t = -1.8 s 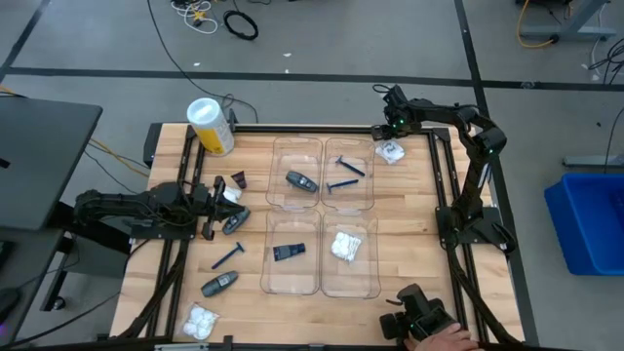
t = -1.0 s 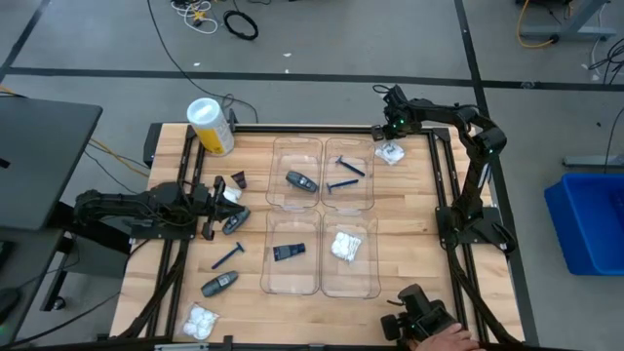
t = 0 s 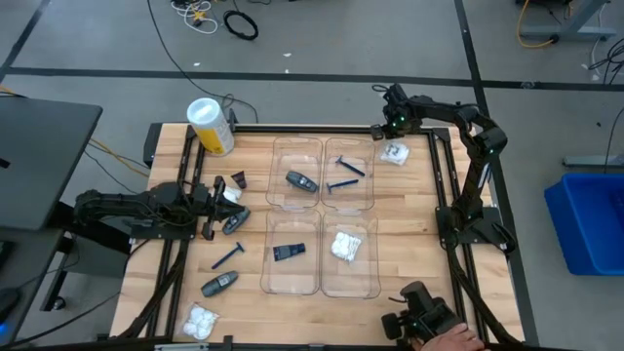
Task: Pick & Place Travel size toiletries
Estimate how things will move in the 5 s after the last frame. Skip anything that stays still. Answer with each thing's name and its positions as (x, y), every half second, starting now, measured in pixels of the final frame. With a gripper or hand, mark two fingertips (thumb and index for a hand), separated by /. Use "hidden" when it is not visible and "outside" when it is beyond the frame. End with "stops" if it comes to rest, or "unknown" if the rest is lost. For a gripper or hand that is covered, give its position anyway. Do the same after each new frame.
clear bag of white cotton: (394, 153) (396, 139) (394, 128) (391, 116) (389, 104) (374, 114) (360, 127) (348, 151) (338, 180) (331, 200) (333, 216)
human hand: (413, 339)/(465, 325) (417, 334)/(480, 331) (420, 334)/(481, 336) (423, 334)/(483, 341) (426, 334)/(485, 346) outside outside outside outside outside outside
robot's right gripper: (388, 138)/(388, 138) (388, 126)/(388, 126) (387, 114)/(387, 114) (382, 101)/(382, 101) (383, 93)/(383, 93) (367, 100)/(367, 100) (356, 111)/(356, 111) (336, 141)/(336, 141) (326, 179)/(326, 179) (324, 205)/(324, 205) (325, 219)/(325, 219)

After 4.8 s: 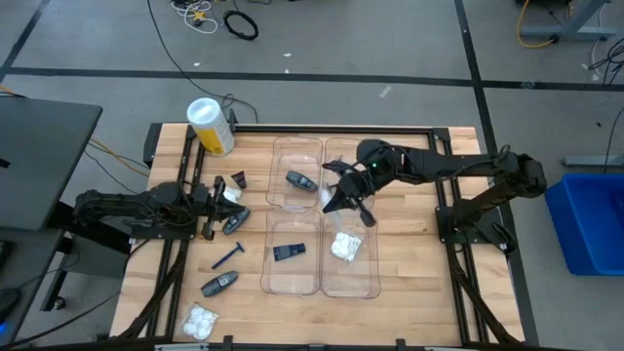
clear bag of white cotton: (331, 206) (337, 231) (343, 256) (348, 259) (354, 274) stops
robot's right gripper: (324, 211)/(324, 211) (330, 242)/(330, 242) (341, 264)/(341, 264) (345, 266)/(344, 265) (344, 258)/(340, 252) (351, 218)/(350, 216) (371, 197)/(371, 197) (383, 198)/(383, 197) (387, 201)/(387, 200) stops

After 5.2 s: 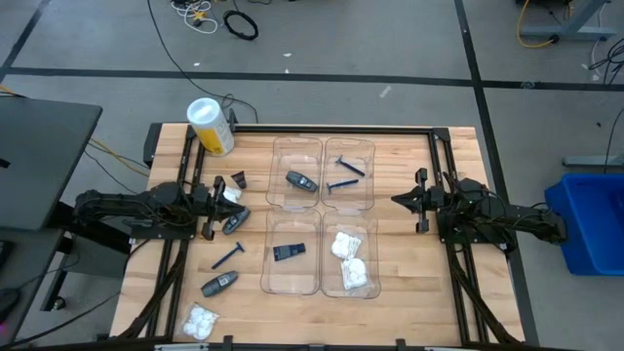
robot's left gripper: (244, 209)/(244, 210) (244, 209)/(244, 210) (244, 209)/(244, 210) (243, 200)/(243, 202) (233, 190)/(233, 191) (234, 180)/(233, 181) (250, 181)/(250, 182) (253, 181)/(253, 182) (253, 169)/(253, 170) (244, 151)/(244, 153) (246, 150)/(246, 151)

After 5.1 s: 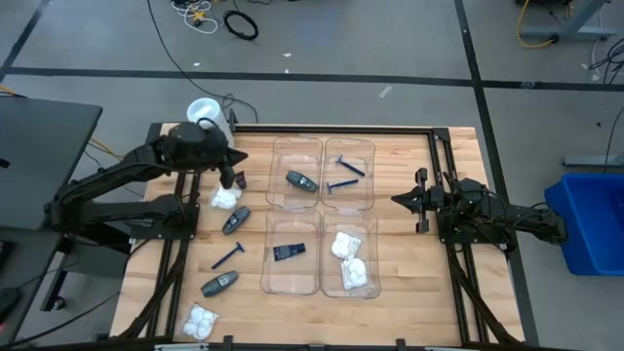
robot's left gripper: (247, 155)/(248, 156) (243, 165)/(244, 166) (242, 167)/(242, 168) (237, 160)/(238, 161) (232, 166)/(233, 169) (226, 167)/(229, 179) (227, 171)/(230, 182) (231, 171)/(234, 181) stops

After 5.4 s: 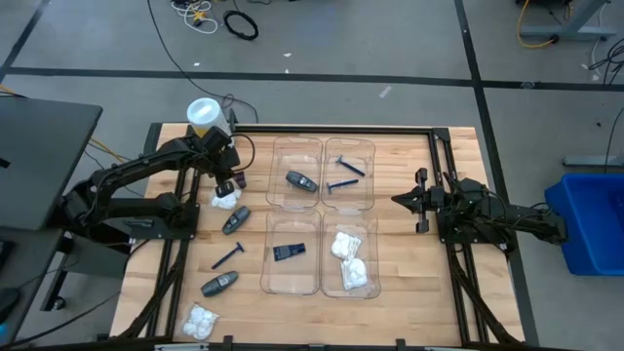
small dark toiletry tube: (239, 179) (239, 179) (239, 178) (238, 175) (240, 171) (244, 163) (248, 166) (253, 176) (258, 190) (270, 208) (275, 219)
robot's left gripper: (234, 174)/(235, 176) (235, 175)/(235, 176) (235, 175)/(235, 176) (233, 171)/(233, 172) (234, 170)/(234, 170) (237, 160)/(237, 161) (237, 155)/(238, 156) (245, 171)/(245, 172) (249, 185)/(249, 185) (260, 200)/(260, 201) (267, 214)/(267, 214)

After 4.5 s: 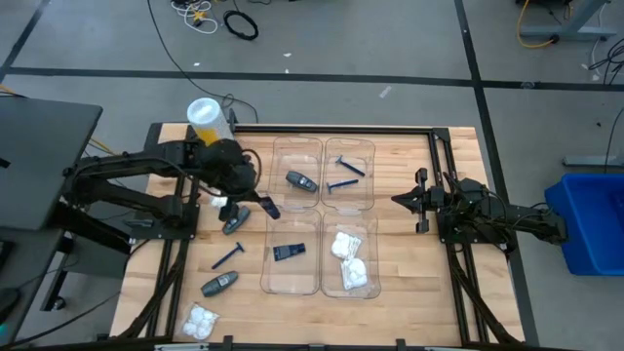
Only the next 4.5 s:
small dark toiletry tube: (270, 208) (275, 219) (279, 230) (282, 240) (284, 251) (286, 261) (287, 262) (285, 259) stops
robot's left gripper: (260, 200)/(260, 201) (267, 214)/(267, 214) (270, 223)/(270, 224) (277, 236)/(277, 236) (279, 242)/(279, 243) (282, 253)/(282, 253) (284, 253)/(283, 254) (285, 250)/(283, 253) stops

